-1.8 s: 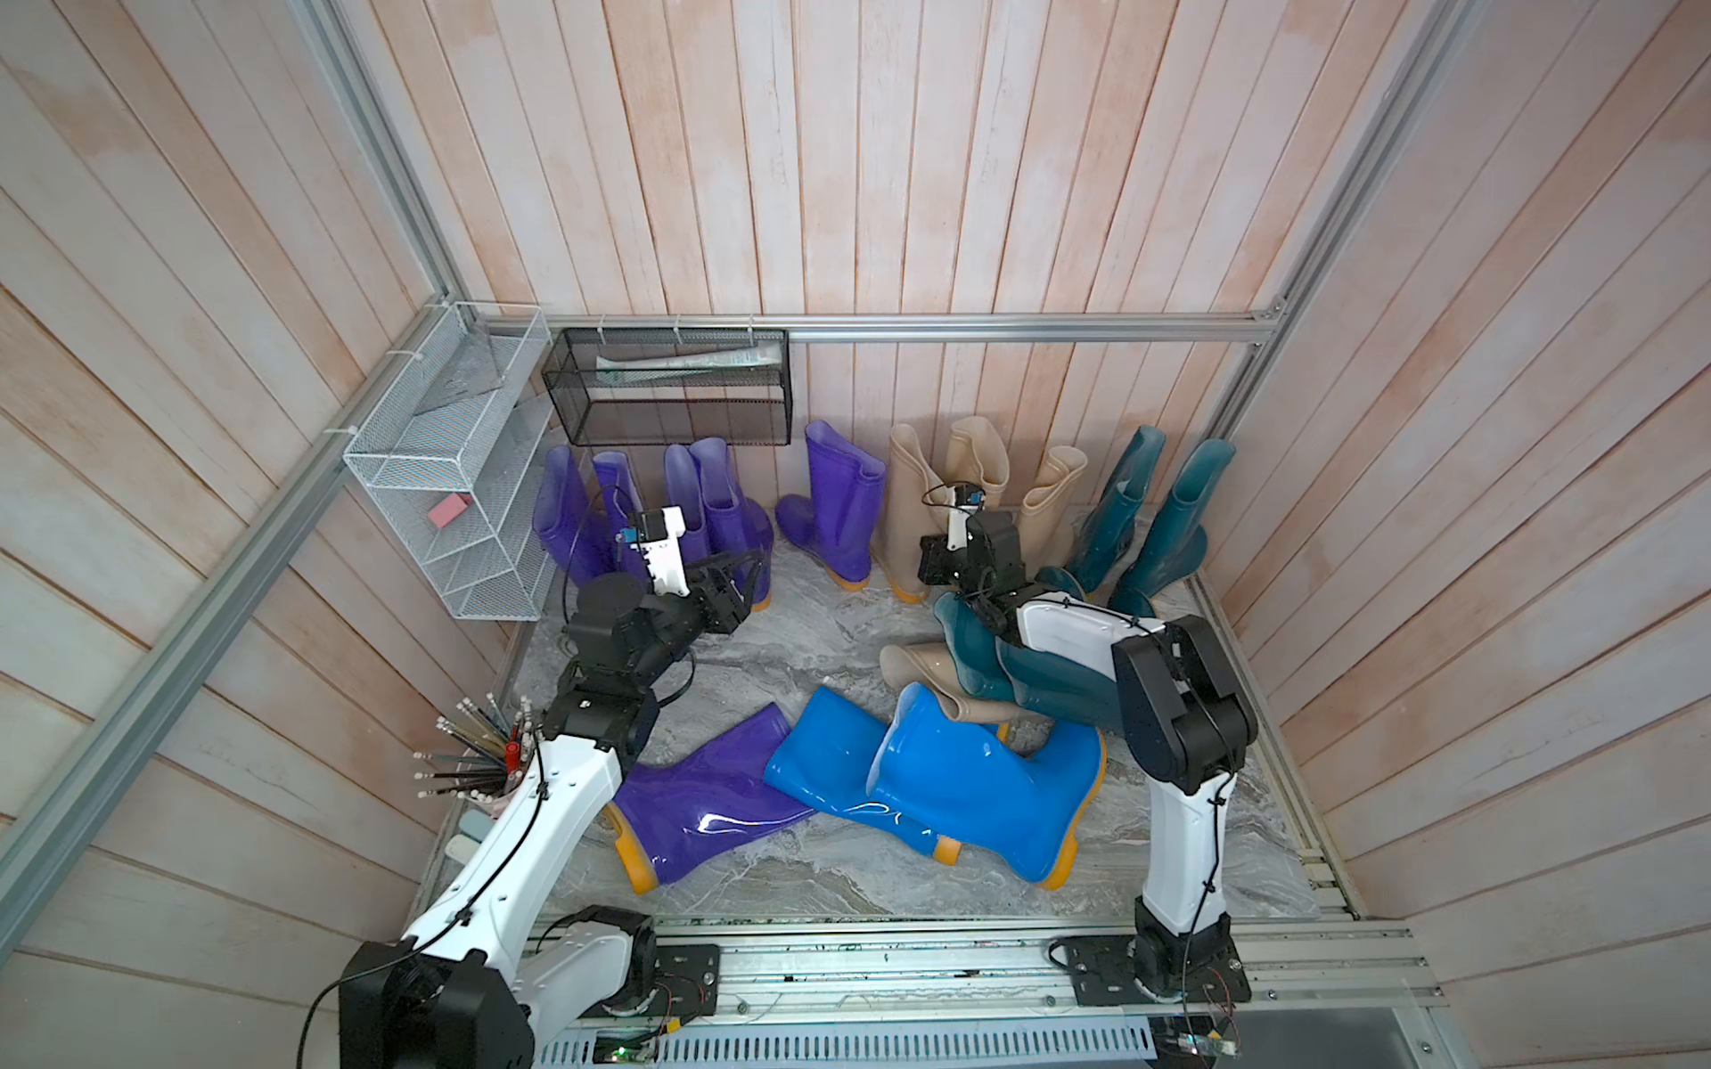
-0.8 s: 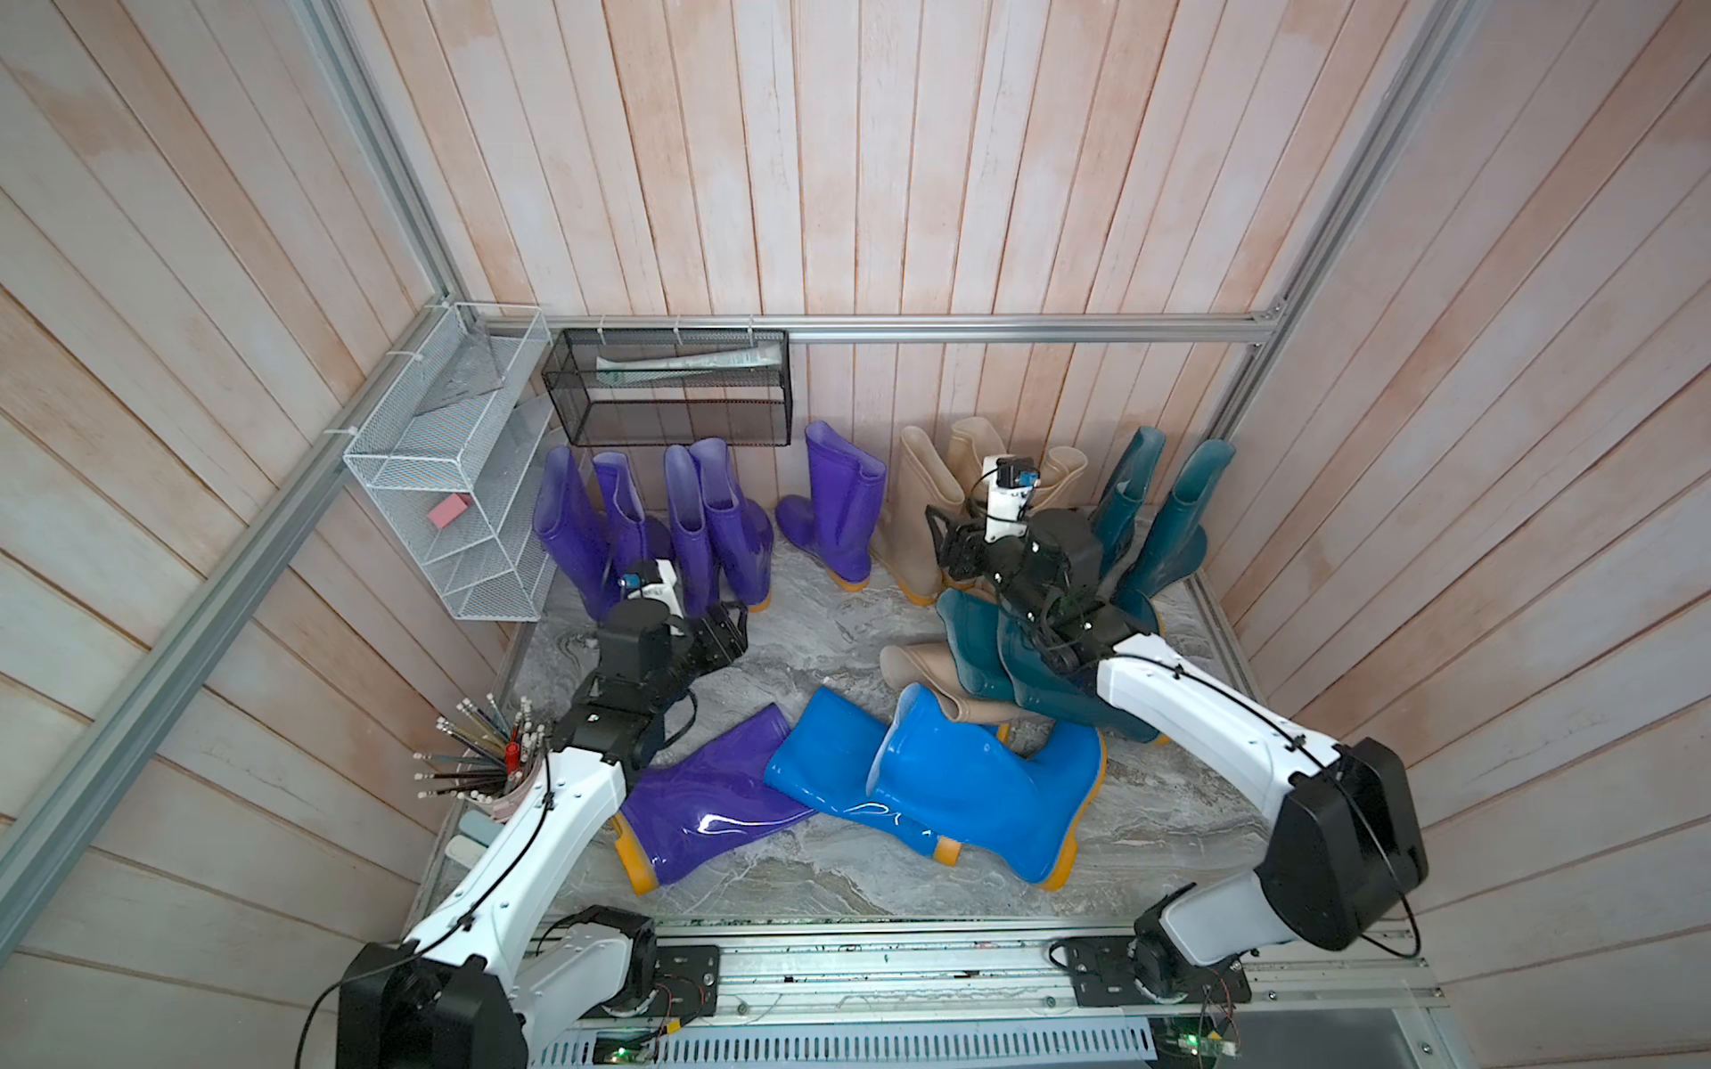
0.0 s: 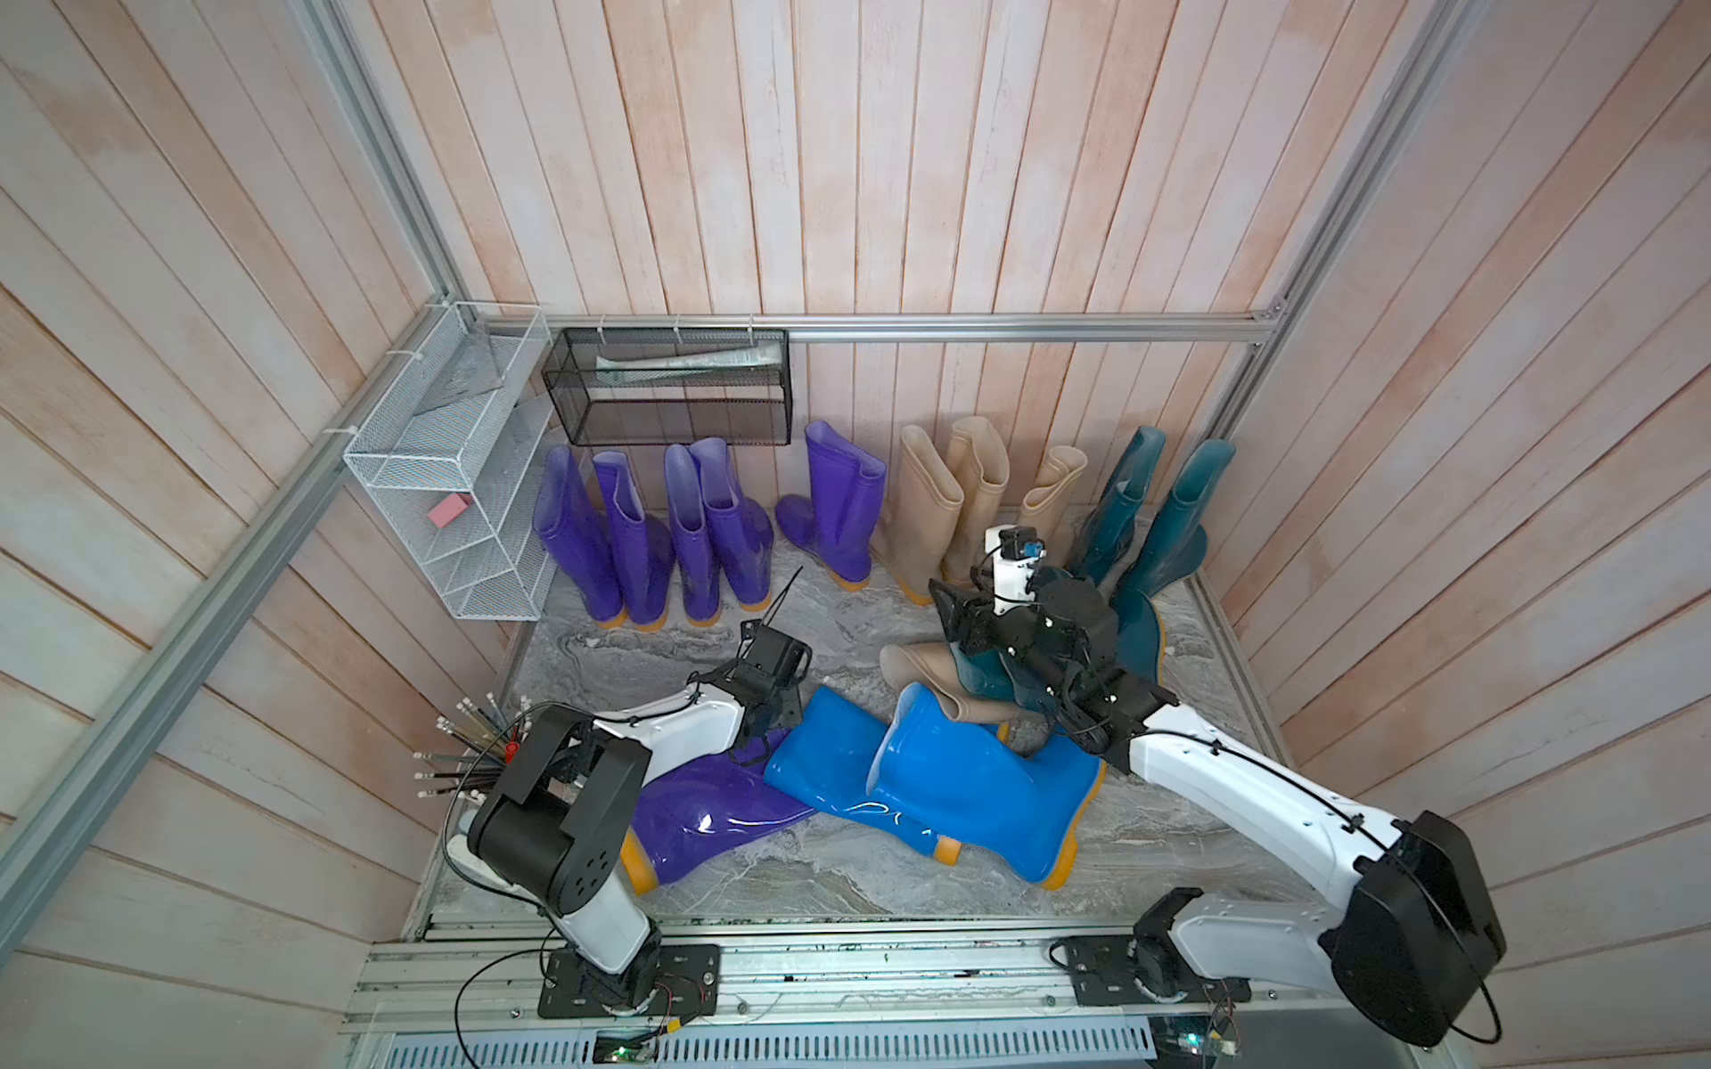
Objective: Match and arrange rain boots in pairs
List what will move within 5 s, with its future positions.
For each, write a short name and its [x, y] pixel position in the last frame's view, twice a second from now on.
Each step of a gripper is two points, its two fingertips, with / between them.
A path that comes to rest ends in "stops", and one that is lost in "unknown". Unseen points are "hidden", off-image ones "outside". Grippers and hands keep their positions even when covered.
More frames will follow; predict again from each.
purple rain boot: [692, 799] [692, 799] [700, 764] [733, 711] [759, 673] [758, 699] [757, 725] [747, 738] stops
blue rain boot: [869, 770] [869, 770] [872, 748] [873, 730] [875, 716] stops
robot's left gripper: [755, 705]/[788, 700] [767, 706]/[769, 706] [774, 651]/[776, 651] [790, 621]/[792, 621] [773, 599]/[775, 599] [776, 622]/[777, 622] [734, 632]/[735, 632] [710, 649]/[712, 649] [663, 636]/[702, 624] [743, 698]/[796, 676] [717, 698]/[770, 670]
robot's right gripper: [932, 583]/[969, 572] [931, 585]/[969, 574] [938, 579]/[974, 569] [894, 603]/[927, 582] [869, 621]/[897, 591] [866, 627]/[891, 595] [855, 622]/[880, 588] [794, 628]/[818, 591] [786, 620]/[816, 580] [834, 581]/[878, 545] [862, 584]/[909, 550]

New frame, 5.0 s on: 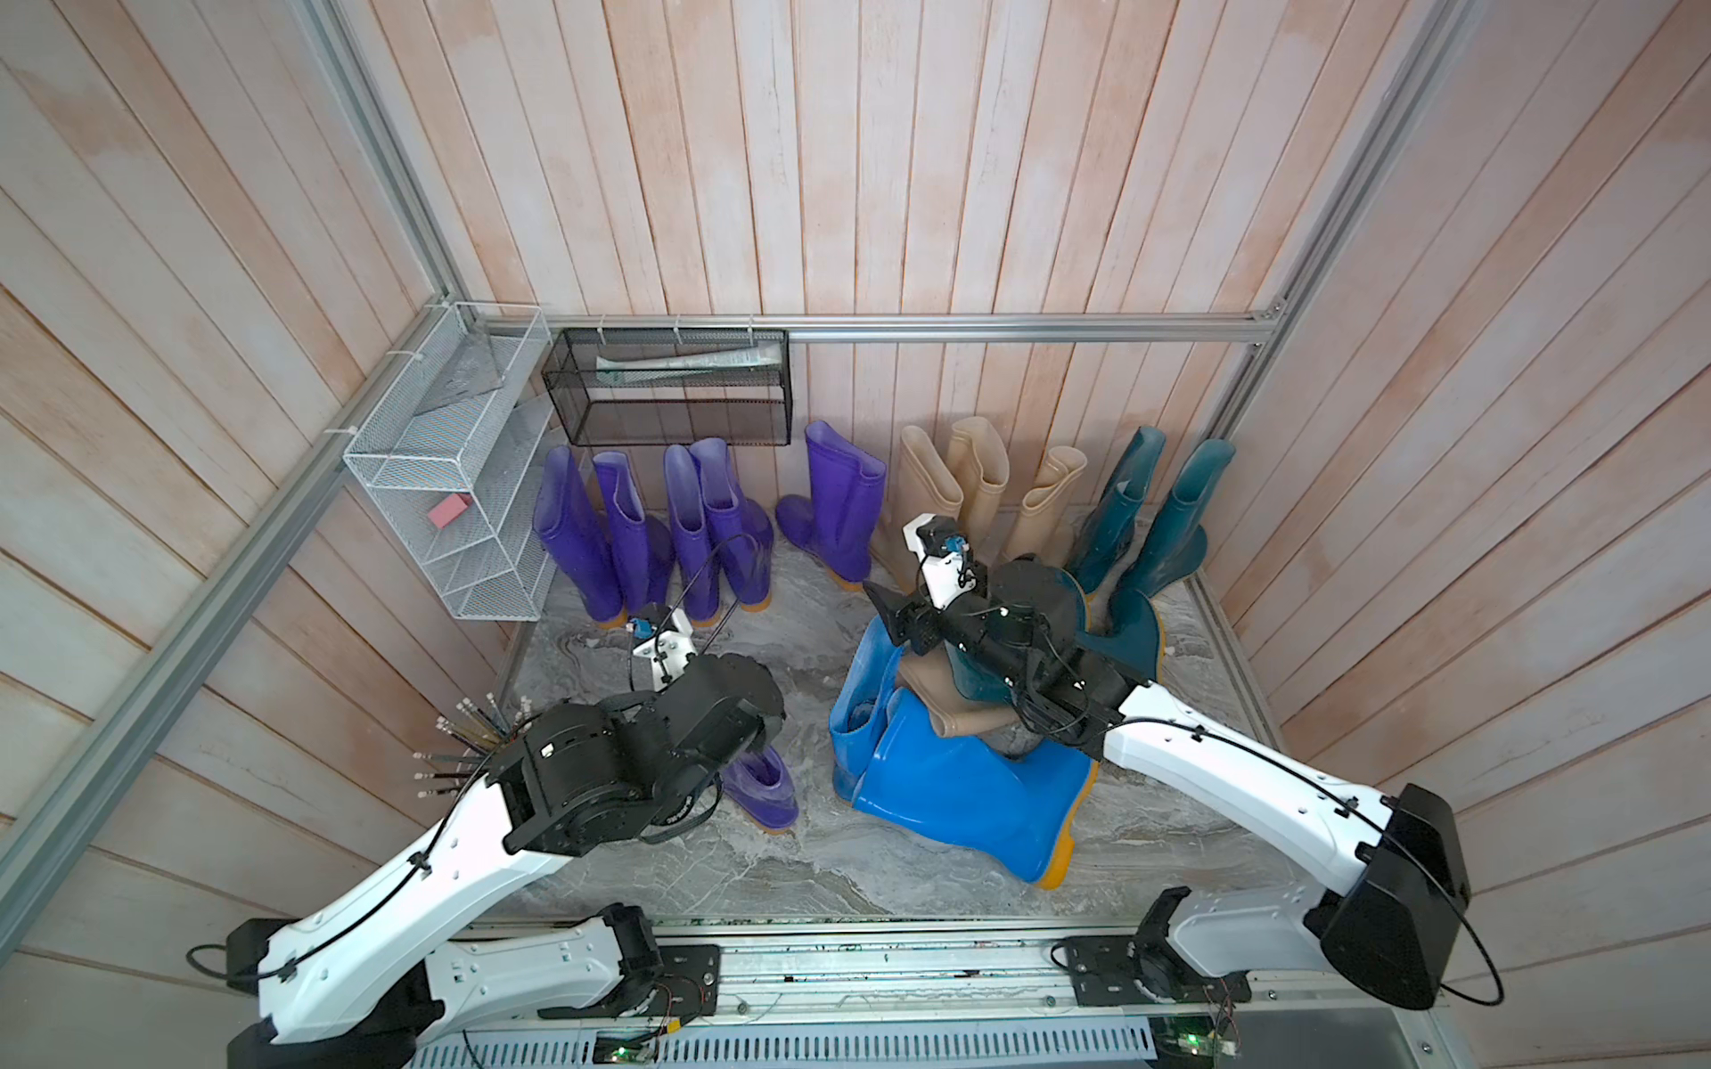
purple rain boot: [738, 740] [738, 740] [741, 743] [745, 697] [770, 645] [781, 607] [785, 575] [782, 558] [778, 550] stops
robot's left gripper: [714, 701]/[767, 674] [686, 725]/[758, 687] [709, 719]/[719, 712] [749, 659]/[750, 659] [779, 605]/[780, 606] [780, 558]/[781, 558] [775, 529]/[777, 529] [763, 520]/[765, 520] [755, 508]/[757, 508] [747, 492]/[772, 496] [732, 482]/[786, 491]
robot's right gripper: [865, 583]/[912, 549] [877, 589]/[925, 556] [882, 589]/[930, 557] [879, 581]/[926, 549] [881, 558]/[928, 529] [869, 518]/[911, 497] [859, 489]/[899, 472] [874, 486]/[876, 485] [868, 505]/[870, 504] [870, 515]/[873, 514] [855, 512]/[880, 503]

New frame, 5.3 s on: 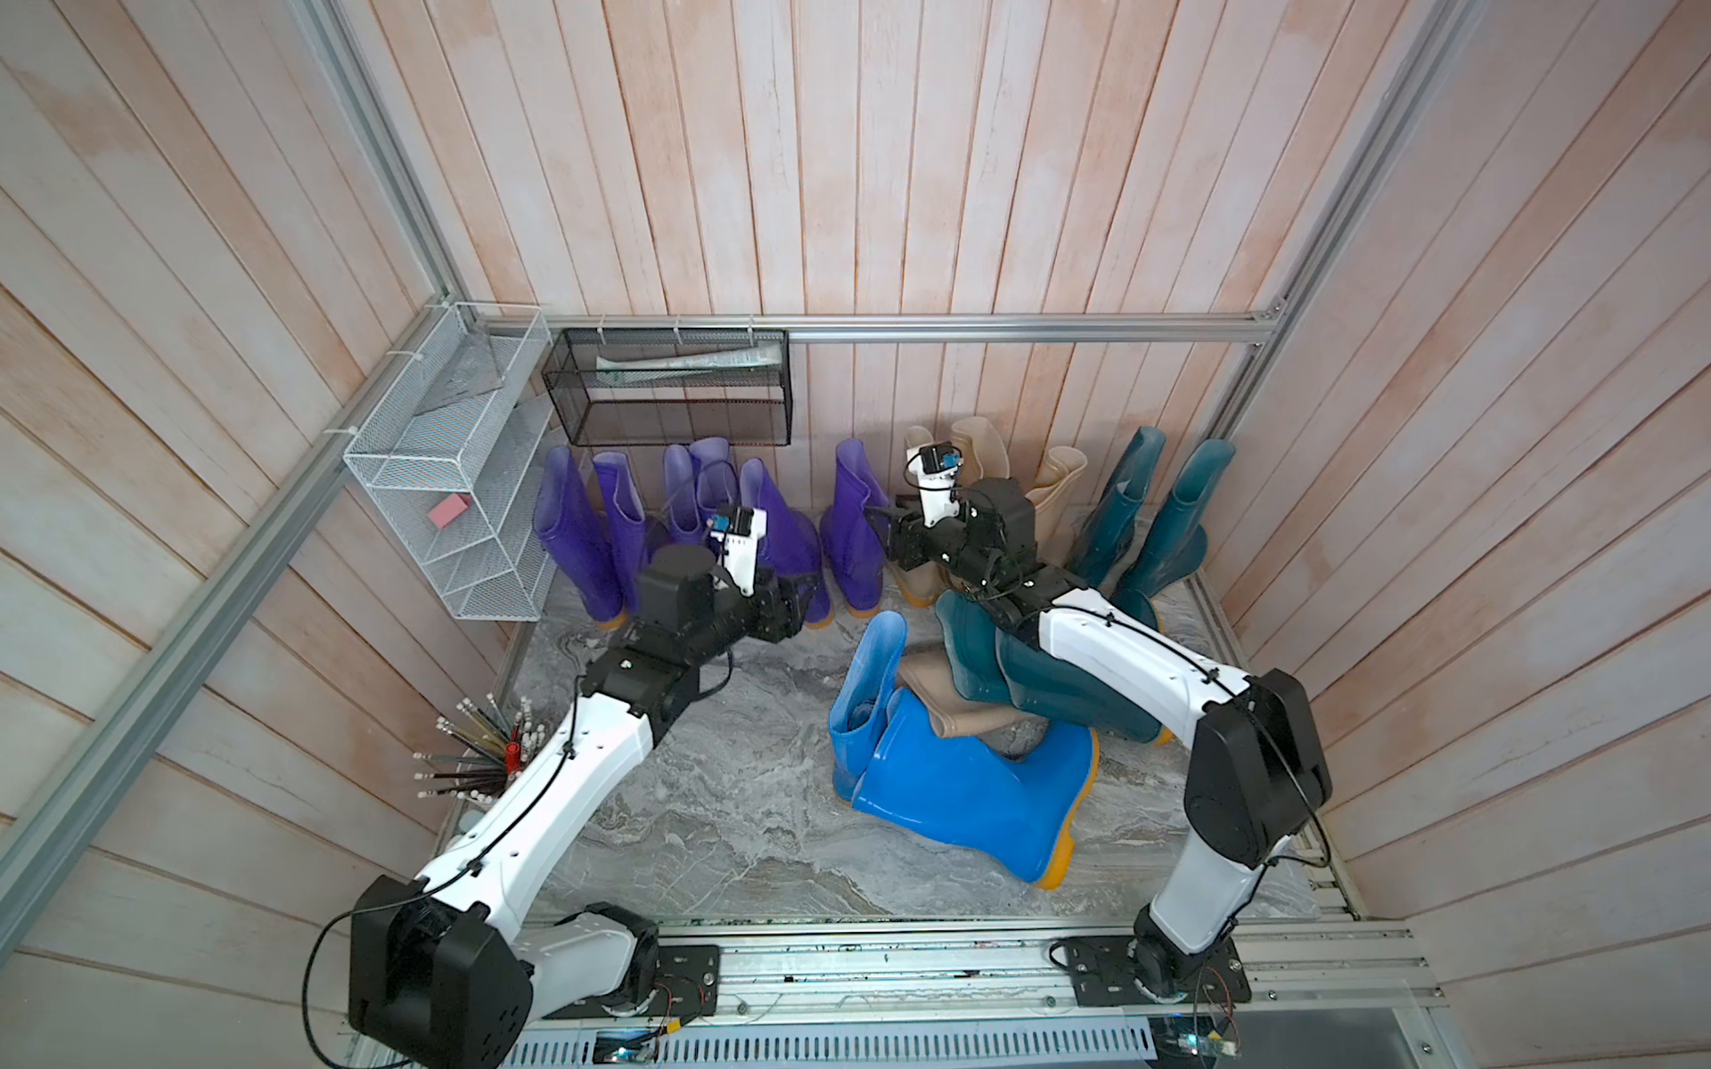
blue rain boot: [880, 714] [880, 714] [880, 714] [880, 714] [880, 714] [880, 714] [880, 714] [880, 714] [879, 714] [864, 713] [803, 702]
robot's left gripper: [773, 570]/[815, 579] [775, 581]/[801, 580] [783, 540]/[784, 540] [785, 544]/[787, 545] [780, 558]/[781, 558] [786, 544]/[788, 545] [777, 526]/[808, 531] [767, 550]/[814, 559] [834, 634]/[893, 671] [863, 657]/[868, 660] [786, 651]/[788, 651]
robot's right gripper: [864, 512]/[892, 501] [872, 528]/[901, 516] [875, 526]/[904, 515] [853, 528]/[886, 514] [862, 525]/[864, 524] [862, 522]/[864, 521] [857, 513]/[859, 513] [858, 517]/[882, 512] [946, 522]/[985, 512] [964, 600]/[1004, 589] [948, 620]/[992, 605]

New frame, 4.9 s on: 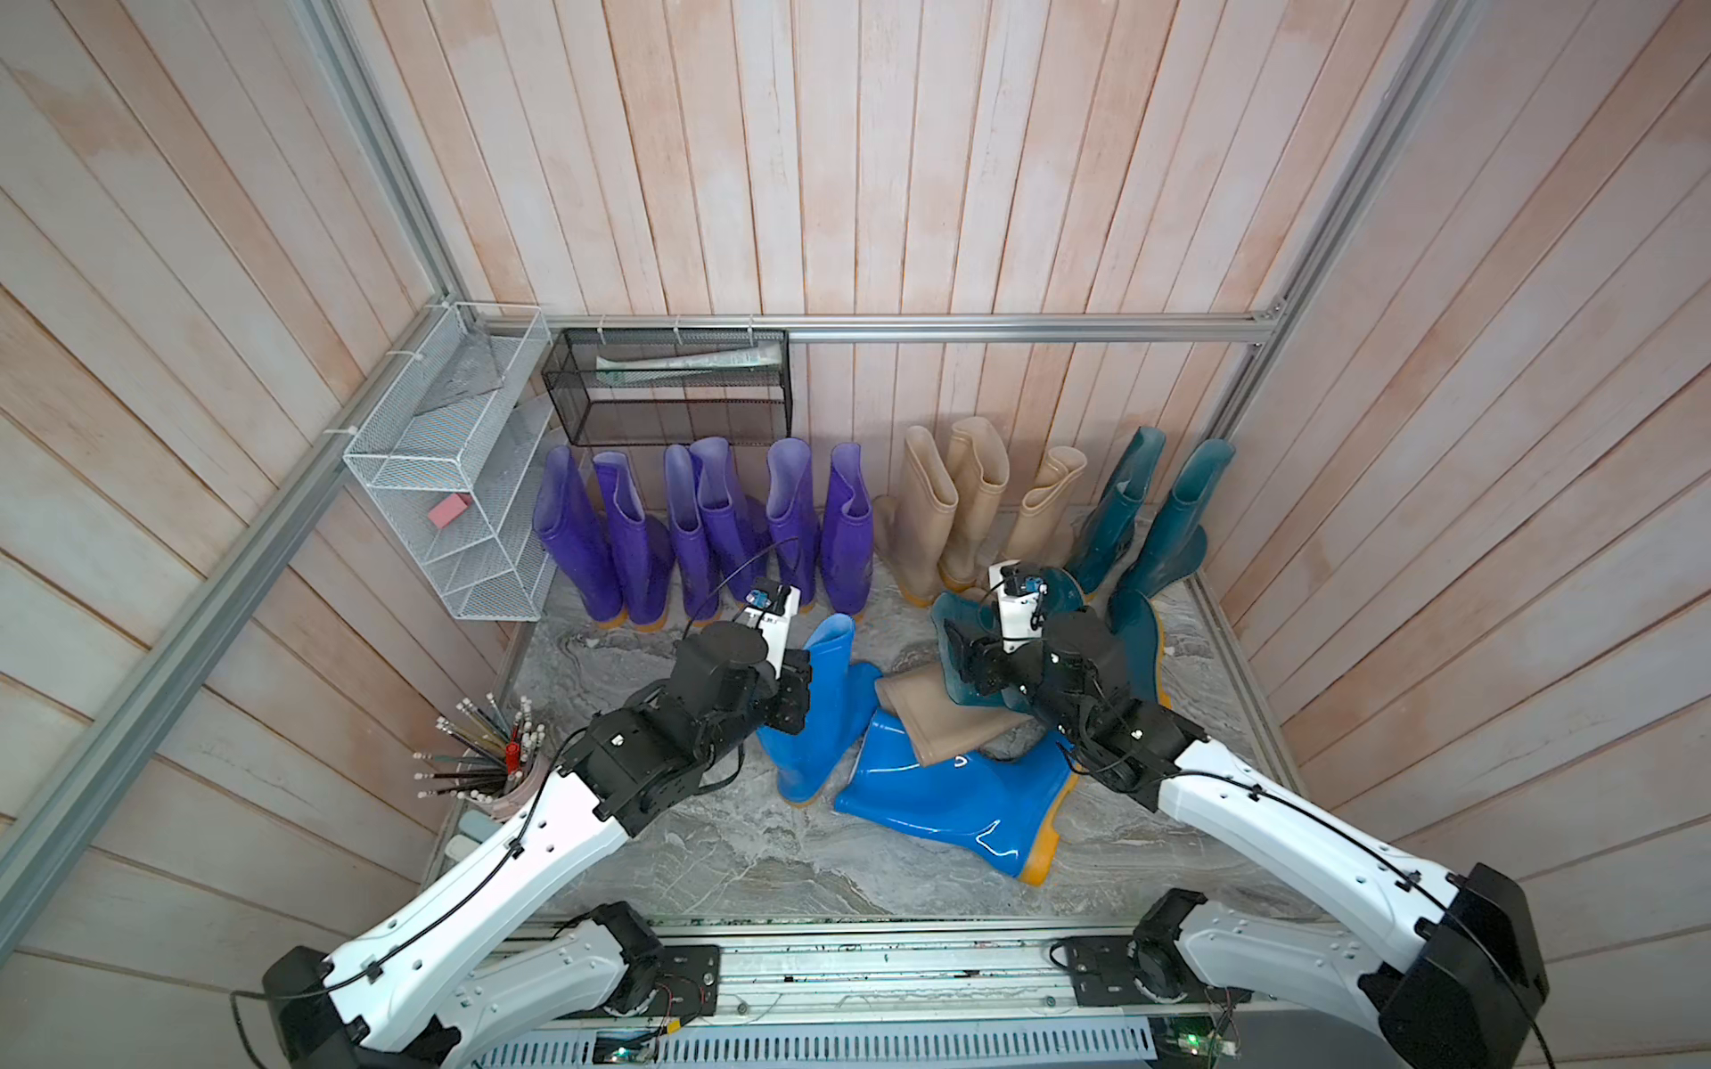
blue rain boot: [824, 711] [719, 665] [711, 660] [757, 649] stops
blue rain boot: [965, 791] [965, 791] [965, 791] [965, 791] [965, 791] [965, 791] [958, 794] [924, 783] [879, 728] [834, 674] [823, 638]
robot's left gripper: [803, 655]/[806, 656] [697, 614]/[699, 614] [708, 603]/[710, 602] [731, 596]/[733, 596] [736, 597]/[738, 597] [718, 585]/[741, 585] [713, 581]/[748, 580] [707, 578]/[743, 577] [704, 579]/[745, 578] stops
robot's right gripper: [948, 621]/[991, 607] [934, 630]/[973, 613] [839, 760]/[865, 725] [826, 827]/[842, 790] [843, 803]/[845, 801] [849, 810]/[859, 788] [850, 791]/[851, 789] [814, 768]/[815, 766] [797, 671]/[798, 669] [784, 594]/[785, 592] [826, 542]/[828, 540]

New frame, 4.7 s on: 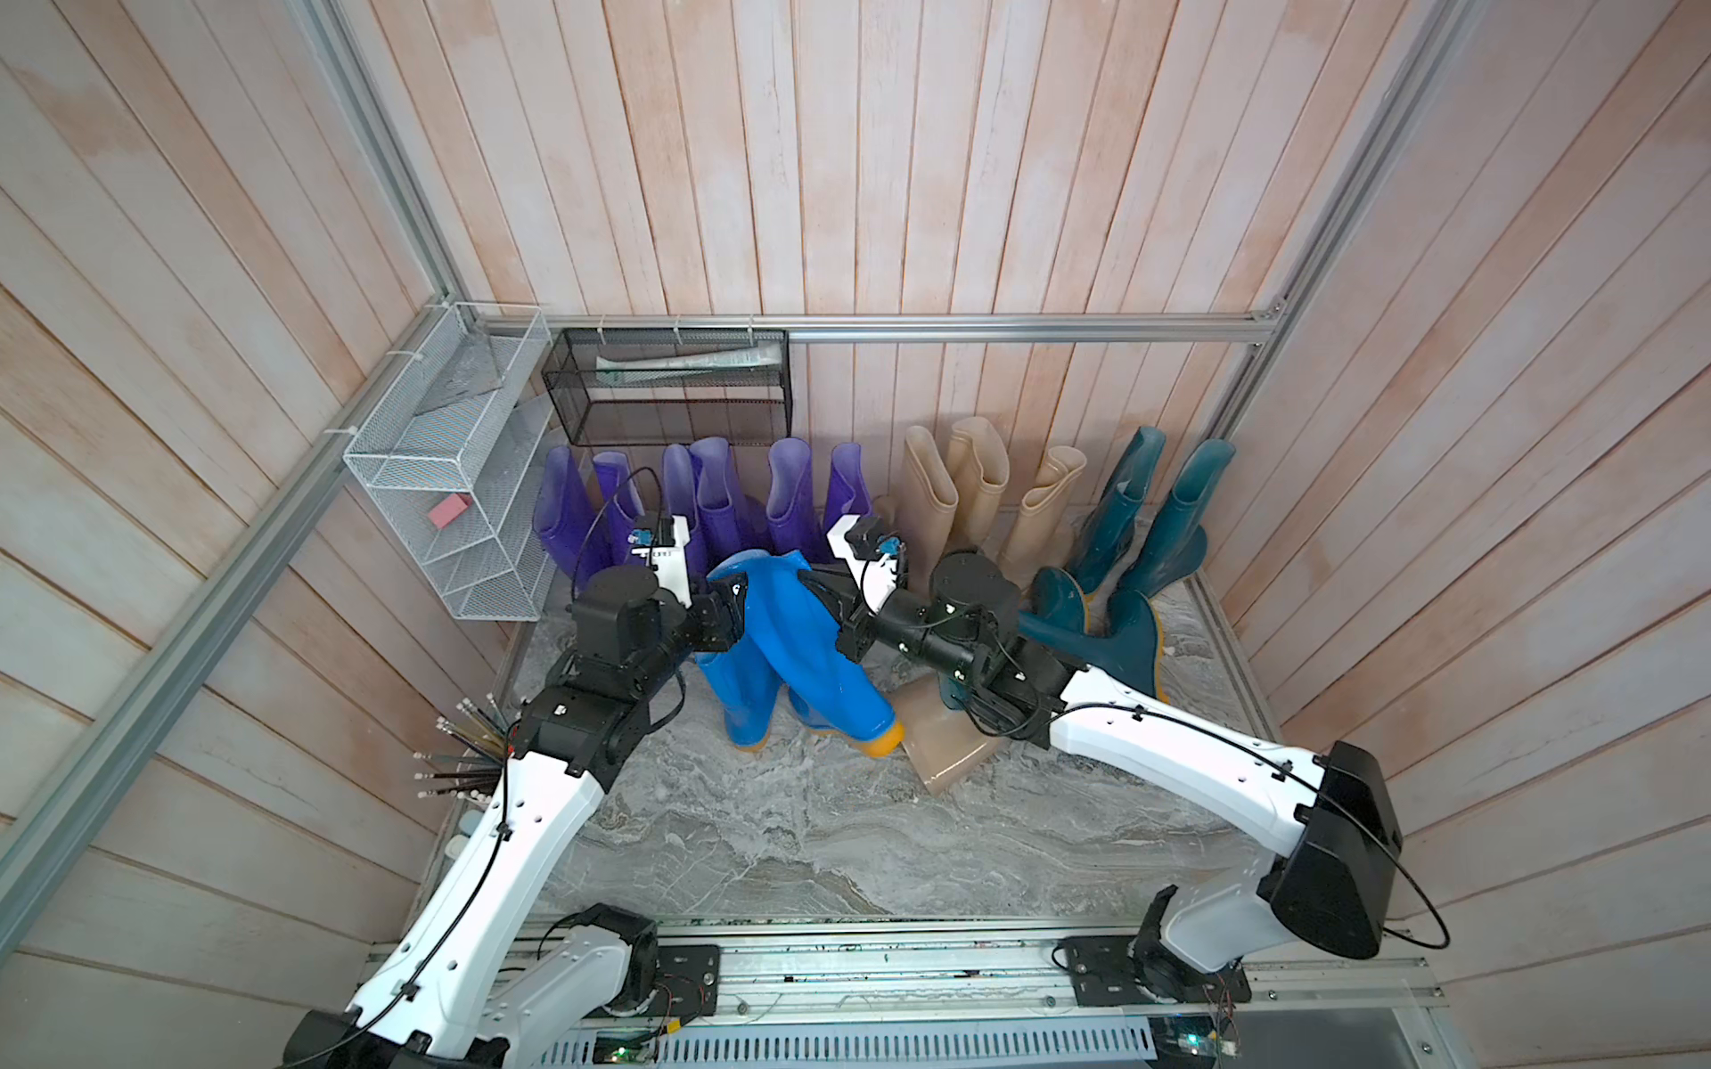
blue rain boot: [815, 652] [827, 628] [839, 604] [839, 593] [841, 641] [843, 679] [847, 678] [844, 672] [834, 663] stops
robot's left gripper: [701, 579]/[745, 578] [691, 580]/[741, 580] [695, 587]/[744, 586] [697, 595]/[747, 593] [702, 599]/[756, 599] [695, 598]/[755, 600] [728, 594]/[761, 597] [761, 590]/[762, 590] [759, 596]/[761, 596] [755, 591]/[769, 586] [732, 540]/[769, 537]
robot's right gripper: [800, 571]/[802, 569] [838, 527]/[840, 526] [835, 509]/[836, 509] [829, 513]/[830, 513] [825, 613]/[843, 601] [839, 586]/[881, 565] [823, 594]/[865, 574] [839, 589]/[841, 588] [824, 582]/[826, 581] [824, 579]/[826, 578] [884, 542]/[914, 528]

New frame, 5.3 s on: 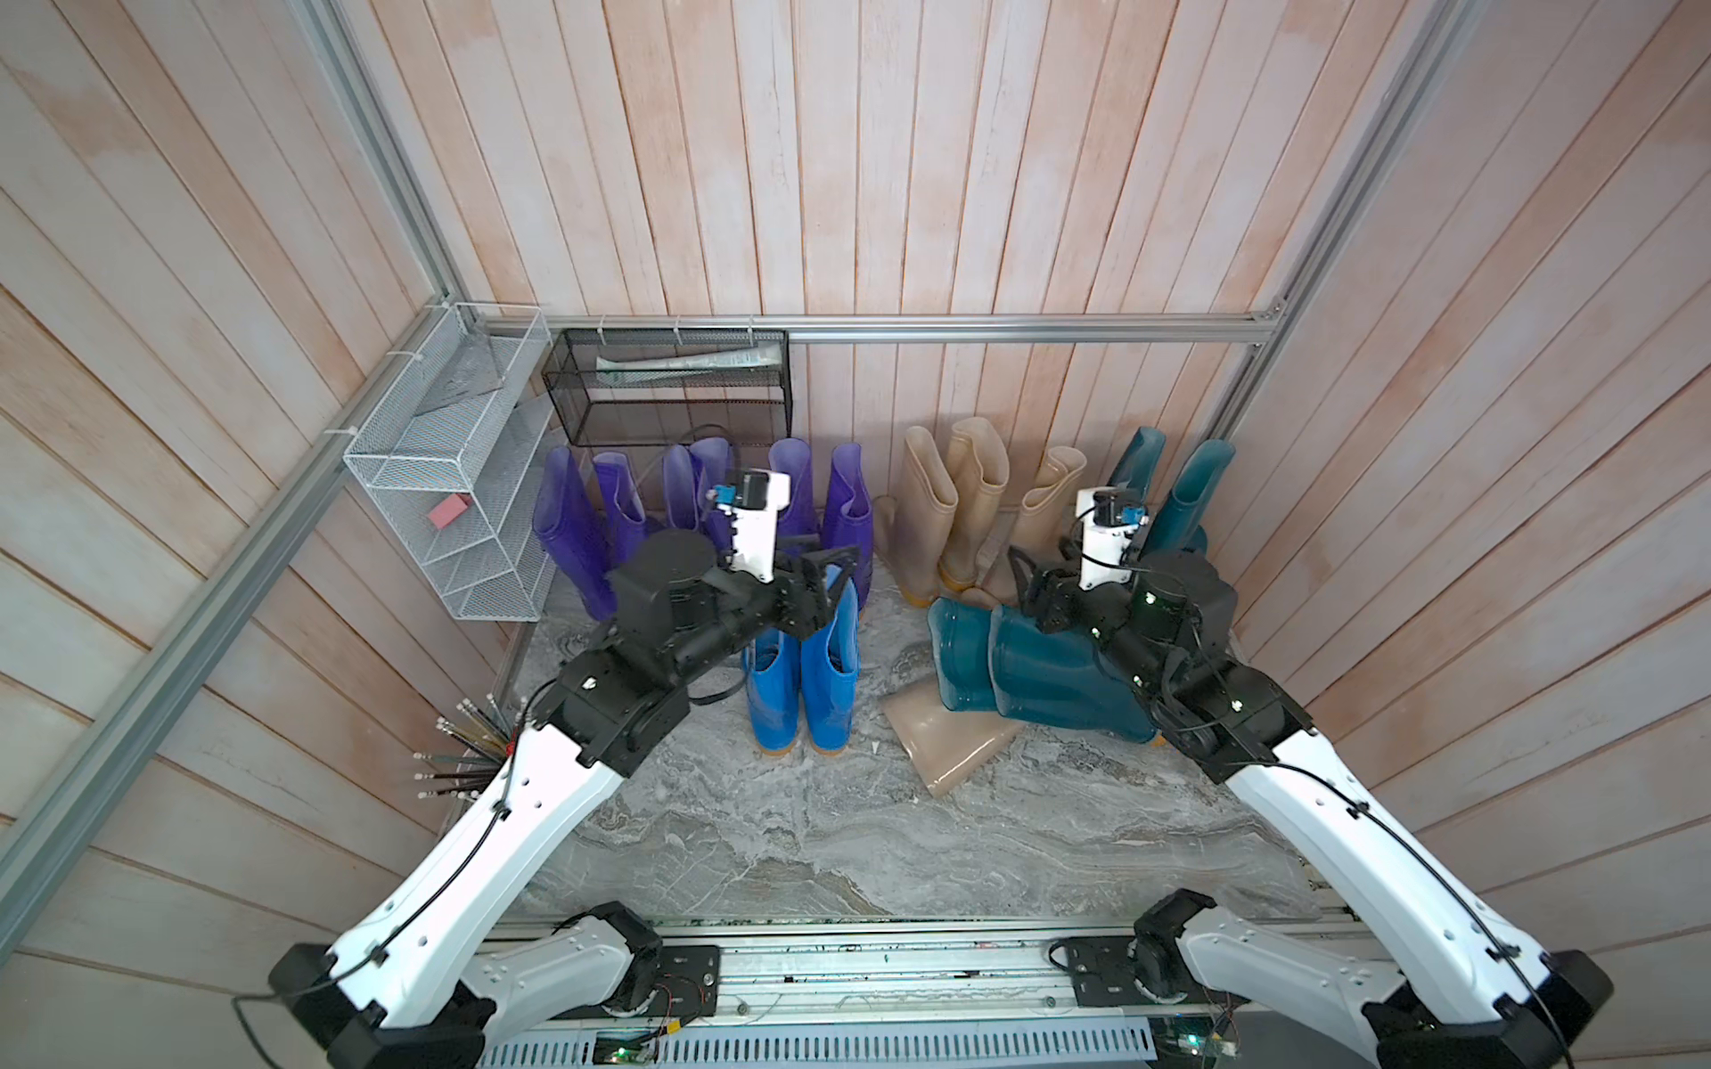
teal rain boot: [1088, 673] [1088, 673] [1088, 673] [1088, 673] [1088, 673] [1088, 673] [1104, 663] [1128, 665] [1140, 675] [1152, 681] [1152, 684]
robot's left gripper: [822, 542]/[861, 554] [989, 655]/[1026, 679] [936, 639]/[985, 645] [935, 658]/[978, 659] [968, 660]/[982, 661] [925, 642]/[957, 648] [897, 650]/[930, 656] [894, 646]/[926, 652] [895, 644]/[926, 651] [894, 644]/[927, 652] [877, 641]/[915, 650]
robot's right gripper: [1012, 550]/[1058, 543] [1048, 611]/[1100, 611] [990, 638]/[1043, 637] [996, 659]/[1038, 658] [1058, 645]/[1062, 645] [996, 686]/[1044, 681] [1076, 676]/[1079, 677] [1146, 654]/[1149, 655] [1202, 673]/[1204, 674] [1213, 655]/[1240, 665] [1144, 579]/[1187, 586]

